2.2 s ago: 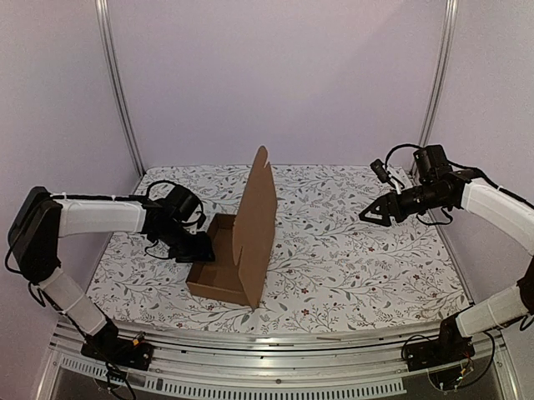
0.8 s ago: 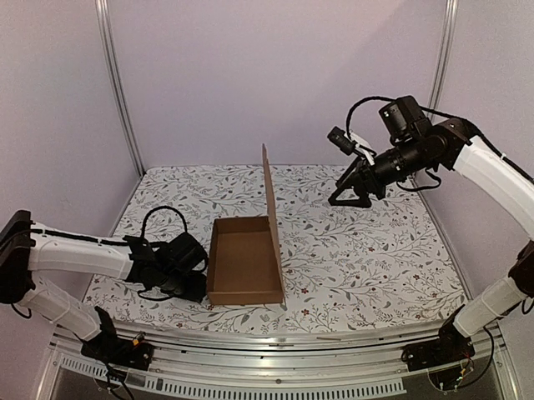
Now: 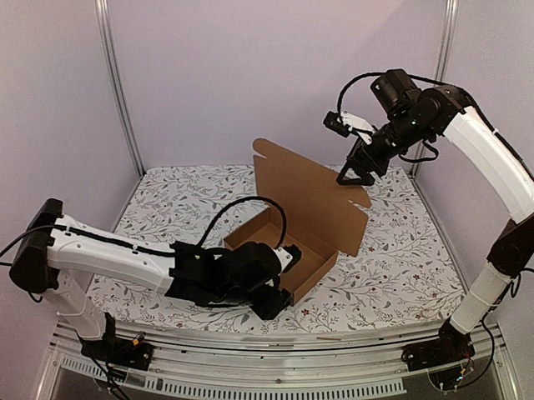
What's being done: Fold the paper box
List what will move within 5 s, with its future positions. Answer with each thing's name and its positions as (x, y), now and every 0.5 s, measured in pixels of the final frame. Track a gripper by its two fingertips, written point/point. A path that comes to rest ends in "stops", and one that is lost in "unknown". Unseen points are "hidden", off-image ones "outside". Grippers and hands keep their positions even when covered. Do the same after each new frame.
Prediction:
brown cardboard box: (298, 229) (299, 227) (300, 232) (300, 236) (302, 242) (306, 248) (311, 238) (306, 229) (296, 225) (289, 220) (295, 215)
robot's left gripper: (275, 288)/(291, 301) (217, 236)/(237, 246) (203, 219)/(225, 234) (214, 208)/(232, 224) (239, 204)/(244, 209) (259, 215)/(262, 217) (263, 208)/(265, 210) (253, 204)/(255, 205) (244, 200)/(246, 201) (240, 197)/(242, 198) (246, 193)/(247, 193)
robot's right gripper: (338, 182)/(348, 162) (322, 178)/(326, 170) (321, 182)/(321, 181) (336, 185)/(336, 185) (338, 190)/(338, 189) (338, 192)/(339, 192) (350, 185)/(354, 181) (390, 204)/(395, 195) (366, 191)/(371, 178) (349, 189)/(350, 188) (344, 186)/(345, 186)

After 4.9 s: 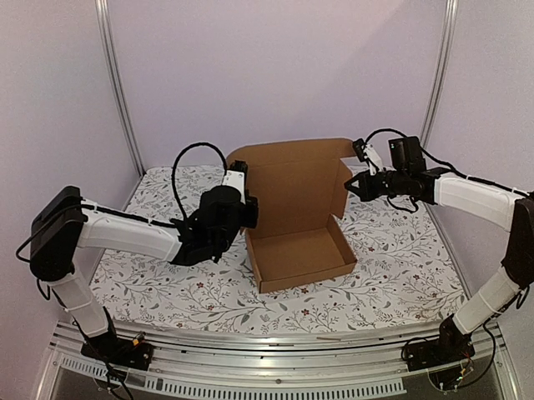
brown cardboard box: (295, 214) (296, 218) (296, 217) (295, 221) (289, 228) (284, 239) (280, 240) (278, 235) (280, 230) (283, 227) (292, 219)
robot's left gripper: (247, 193)/(249, 193) (245, 193)/(246, 193) (247, 194)/(247, 195) (247, 199)/(247, 200) (238, 197)/(239, 197) (240, 199)/(241, 200) (241, 198)/(241, 199) (239, 197)/(240, 198) (238, 196)/(239, 196) (231, 200)/(245, 204) (216, 207)/(232, 214)
robot's right gripper: (344, 186)/(346, 185) (364, 189)/(370, 186) (380, 183)/(384, 179) (353, 185)/(357, 182) (348, 202)/(347, 196) (357, 228)/(350, 218) (341, 237)/(339, 221) (326, 222)/(328, 209) (324, 204)/(324, 202) (326, 201)/(327, 200) (335, 204)/(336, 203)

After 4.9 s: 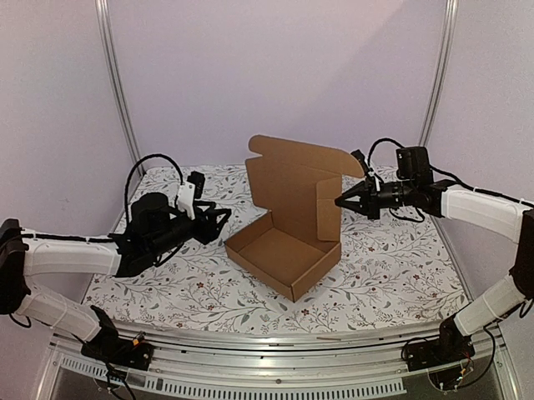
brown cardboard box: (293, 217) (288, 232) (288, 232) (289, 228) (290, 224) (297, 217) (309, 218) (311, 224) (312, 230) (315, 232) (317, 233)
robot's left gripper: (216, 205)/(231, 212) (225, 193)/(242, 200) (247, 197)/(247, 198) (242, 202)/(242, 202) (245, 205)/(245, 205) (218, 195)/(227, 199) (216, 208)/(226, 213) (248, 210)/(255, 220) (249, 212)/(256, 224) (236, 217)/(243, 232) (239, 218)/(245, 234)
robot's right gripper: (336, 202)/(336, 201) (336, 212)/(336, 211) (338, 216)/(337, 213) (333, 212)/(332, 205) (328, 207)/(328, 205) (343, 193)/(343, 193) (358, 196)/(357, 196) (356, 199)/(356, 199) stops

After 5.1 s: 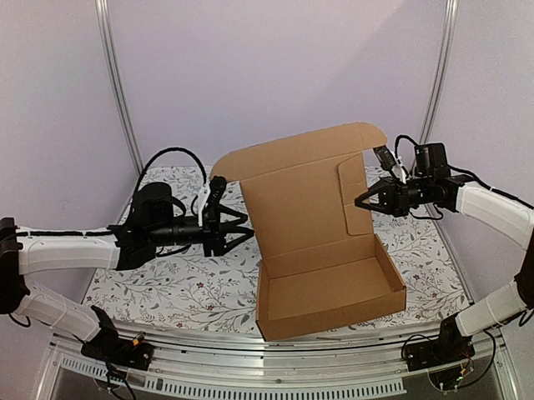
brown cardboard box: (318, 233) (315, 236) (311, 239) (308, 244) (313, 246) (325, 242) (311, 236) (300, 235) (299, 240) (302, 243) (304, 242)
robot's left gripper: (248, 220)/(254, 234) (267, 229)/(267, 231) (261, 231)/(262, 232) (255, 237)/(256, 239) (260, 238)/(260, 240) (267, 231)/(280, 247) (223, 139)/(245, 165) (276, 165)/(290, 195) (278, 150)/(288, 177) (290, 183)/(290, 184) (288, 191)/(288, 192)
robot's right gripper: (355, 202)/(355, 202) (354, 204)/(354, 203) (362, 193)/(358, 188) (376, 165)/(372, 156) (366, 161)/(366, 161) (371, 162)/(371, 162) (365, 164)/(365, 164) (360, 176)/(360, 175) (359, 179)/(359, 178) (359, 178)/(359, 177) (389, 149)/(387, 140)

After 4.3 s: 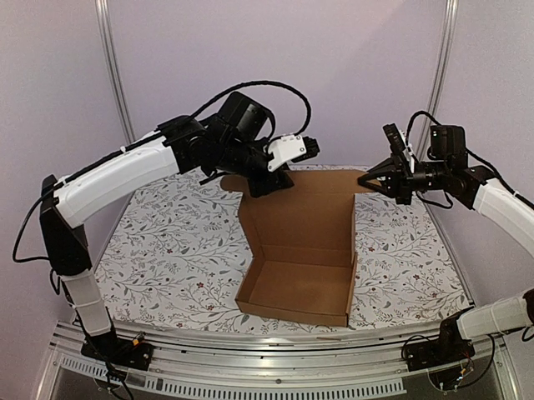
brown cardboard box: (301, 243) (303, 242) (305, 242) (307, 241) (308, 246) (308, 250) (307, 249) (309, 249) (312, 253) (315, 255) (318, 257)
robot's left gripper: (287, 173)/(290, 186) (289, 190)/(290, 191) (287, 191)/(287, 192) (288, 191)/(288, 192) (290, 194)/(290, 195) (291, 195)/(291, 195) (290, 197)/(290, 198) (291, 197)/(291, 198) (271, 183)/(277, 207) (208, 180)/(227, 201) (215, 180)/(230, 193)
robot's right gripper: (359, 180)/(359, 179) (367, 174)/(366, 166) (385, 157)/(385, 146) (374, 194)/(371, 179) (377, 165)/(377, 154) (372, 198)/(366, 180) (359, 195)/(355, 183) (348, 194)/(345, 187) (347, 190)/(347, 189) (360, 187)/(360, 187) (361, 189)/(361, 189)

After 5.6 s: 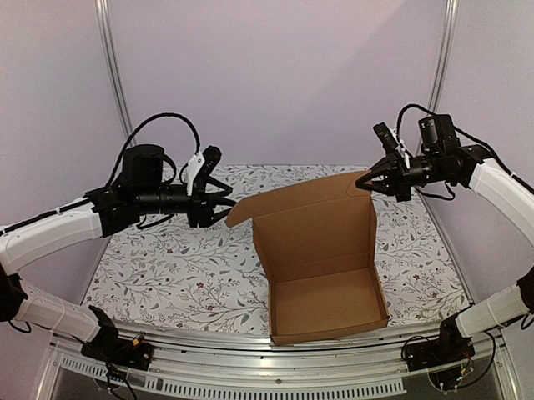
brown cardboard box: (320, 258) (317, 262) (323, 262) (331, 256) (335, 266) (333, 260) (327, 249) (327, 246) (324, 248) (326, 253) (329, 258)
robot's left gripper: (233, 192)/(240, 207) (224, 180)/(233, 202) (252, 203)/(254, 208) (277, 202)/(277, 203) (286, 210)/(286, 211) (285, 206)/(285, 206) (277, 192)/(280, 204) (205, 170)/(215, 190) (241, 176)/(246, 193) (260, 191)/(263, 208) (267, 197)/(269, 215)
robot's right gripper: (358, 183)/(358, 182) (360, 191)/(360, 190) (364, 193)/(363, 191) (377, 175)/(374, 156) (361, 191)/(357, 174) (351, 194)/(349, 181) (345, 193)/(345, 192) (344, 192)/(344, 192) (344, 193)/(343, 192) (340, 196)/(340, 195) (339, 198)/(339, 197)

